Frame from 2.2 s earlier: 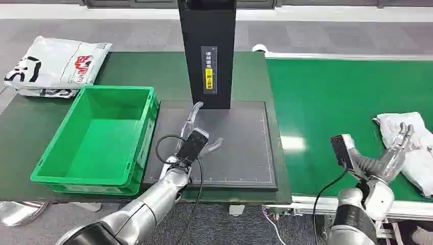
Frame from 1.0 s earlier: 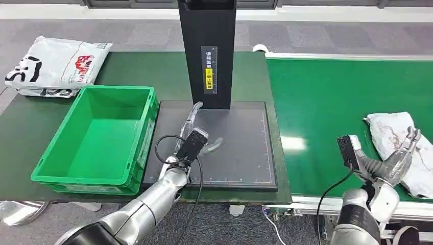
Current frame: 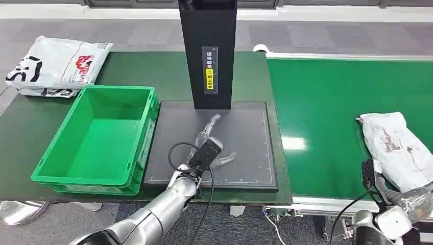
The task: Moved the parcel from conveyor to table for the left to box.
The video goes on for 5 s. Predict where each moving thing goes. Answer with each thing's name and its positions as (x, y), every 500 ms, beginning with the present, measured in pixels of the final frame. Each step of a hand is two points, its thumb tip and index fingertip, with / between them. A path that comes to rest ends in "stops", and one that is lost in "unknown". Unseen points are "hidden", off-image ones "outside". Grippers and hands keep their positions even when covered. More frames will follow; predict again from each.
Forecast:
white parcel with red print: (396, 153) (392, 153) (388, 154) (384, 154) (379, 154) (376, 154) (372, 154) (367, 154) (363, 154) (357, 156) (353, 153)
flat white parcel with red print: hidden hidden hidden hidden hidden (432, 127) (430, 131) (429, 135) (427, 140) (426, 144) (425, 146)
right robot hand: (378, 177)/(432, 185) (370, 172)/(424, 174) (360, 165)/(412, 160) (350, 158)/(401, 146) (344, 160)/(393, 147) (342, 164)/(391, 150) (345, 173)/(391, 159) (345, 178)/(389, 166) (347, 185)/(382, 181) (353, 188)/(371, 189) (354, 183)/(367, 186)

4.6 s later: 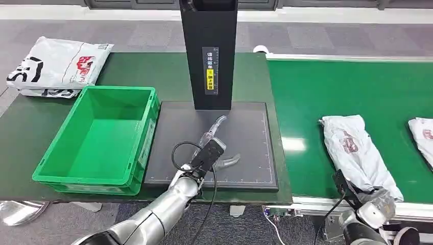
white parcel with red print: (356, 157) (352, 151) (345, 138) (298, 109) (239, 95) (228, 110) (228, 119) (226, 118) (225, 115) (227, 119) (231, 124)
flat white parcel with red print: (426, 145) (425, 147) (424, 149) (423, 152) (421, 155) (418, 156) (415, 157) (411, 157) (407, 158) (403, 158) (399, 158)
left robot hand: (239, 156)/(225, 117) (239, 155)/(225, 117) (237, 154)/(222, 116) (224, 144)/(207, 107) (212, 137)/(193, 99) (210, 138)/(193, 100) (213, 131)/(195, 93) (214, 127)/(195, 89) (213, 126)/(194, 88) (216, 131)/(201, 100) (220, 140)/(212, 119)
right robot hand: (354, 189)/(369, 191) (354, 181)/(366, 184) (354, 165)/(367, 167) (312, 134)/(326, 129) (252, 125)/(260, 115) (220, 149)/(229, 139) (214, 158)/(219, 147) (209, 168)/(216, 138) (210, 170)/(220, 127) (220, 161)/(229, 120) (233, 146)/(241, 112)

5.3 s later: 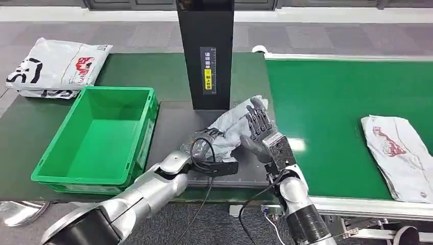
white parcel with red print: (233, 127) (228, 121) (219, 106) (145, 100) (84, 100) (78, 116) (80, 124) (81, 128) stops
flat white parcel with red print: (397, 158) (393, 158) (390, 158) (386, 157) (381, 156) (375, 155) (371, 156) (367, 156) (363, 156) (358, 156) (354, 156)
wrinkled white parcel with torn top: hidden hidden hidden hidden hidden hidden (431, 122) (430, 128) (429, 131) (428, 135) (427, 140)
left robot hand: (223, 146)/(219, 131) (215, 143)/(209, 127) (204, 129)/(198, 104) (137, 126)/(128, 107) (83, 126)/(73, 113) (81, 134)/(68, 120) (72, 115)/(40, 84) (76, 110)/(41, 76) (138, 123)/(112, 87) (200, 136)/(183, 98) (226, 143)/(214, 105)
right robot hand: (242, 137)/(248, 108) (242, 137)/(249, 107) (246, 138)/(254, 109) (262, 137)/(276, 107) (276, 137)/(294, 106) (280, 139)/(297, 109) (286, 136)/(305, 106) (287, 135)/(307, 107) (300, 142)/(324, 115) (313, 149)/(341, 123) (322, 158)/(358, 138)

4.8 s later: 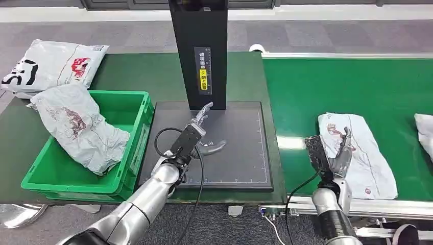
flat white parcel with red print: (356, 156) (351, 156) (345, 156) (337, 155) (327, 155) (315, 154) (311, 154) (307, 154) (304, 154) (303, 152) (305, 148)
wrinkled white parcel with torn top: (428, 137) (427, 143) (426, 148) (425, 152) (423, 155) (421, 156) (418, 157) (415, 158) (412, 158) (408, 158) (405, 158)
left robot hand: (225, 142)/(212, 103) (227, 144)/(215, 106) (227, 144)/(214, 107) (230, 145)/(219, 108) (231, 146)/(221, 108) (224, 145)/(211, 109) (220, 143)/(207, 107) (219, 140)/(205, 105) (216, 142)/(202, 107) stops
right robot hand: (317, 153)/(346, 128) (329, 166)/(370, 153) (336, 183)/(370, 171) (343, 183)/(362, 175) (348, 176)/(354, 170) (346, 147)/(351, 136) (335, 135)/(342, 120) (314, 144)/(337, 121) (310, 163)/(344, 146) (304, 176)/(328, 165) (308, 165)/(328, 157)

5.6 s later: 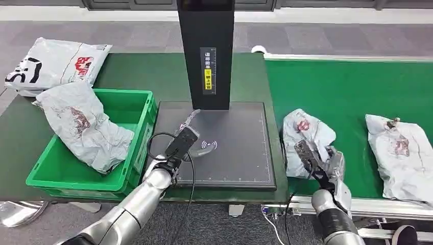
flat white parcel with red print: (308, 143) (275, 140) (242, 137) (233, 142) (233, 143) (240, 146) (242, 147) (242, 147) (244, 148) (246, 149) (252, 144)
wrinkled white parcel with torn top: (401, 158) (397, 158) (393, 158) (389, 158) (386, 159) (382, 158) (377, 158) (372, 158) (366, 157) (361, 156) (358, 156)
left robot hand: (214, 146)/(200, 110) (210, 138)/(194, 104) (207, 131)/(189, 97) (208, 127)/(190, 94) (208, 129)/(189, 94) (212, 139)/(196, 101) (216, 147)/(203, 108) (224, 165)/(221, 127) (227, 167)/(225, 140) (229, 169)/(228, 154) (229, 155)/(232, 143)
right robot hand: (313, 152)/(329, 148) (280, 151)/(293, 142) (248, 149)/(258, 136) (237, 156)/(242, 146) (238, 159)/(244, 148) (257, 151)/(286, 108) (264, 140)/(300, 107) (263, 141)/(295, 110) stops

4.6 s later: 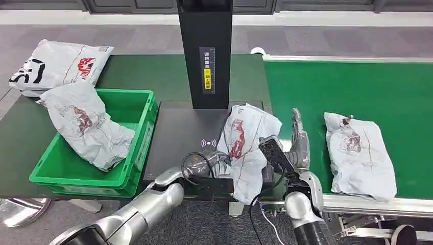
flat white parcel with red print: (247, 149) (252, 143) (243, 135) (209, 124) (167, 112) (146, 113) (139, 124) (133, 133) (133, 133) (132, 133) (129, 133)
wrinkled white parcel with torn top: (360, 156) (357, 156) (352, 156) (346, 156) (338, 155) (333, 154) (329, 155) (325, 155) (320, 154) (316, 154) (311, 154)
left robot hand: (230, 169)/(229, 157) (229, 152)/(232, 141) (225, 145)/(228, 126) (188, 131)/(187, 109) (131, 112)/(124, 93) (91, 108)/(76, 92) (62, 116)/(39, 100) (56, 122)/(27, 104) (141, 122)/(112, 90) (163, 129)/(137, 95) (179, 139)/(160, 110)
right robot hand: (265, 141)/(295, 109) (266, 142)/(295, 111) (267, 145)/(296, 114) (271, 148)/(298, 116) (277, 150)/(300, 119) (281, 151)/(304, 120) (285, 153)/(310, 122) (288, 154)/(315, 123) (292, 154)/(319, 125) (292, 153)/(319, 124) (290, 156)/(316, 128)

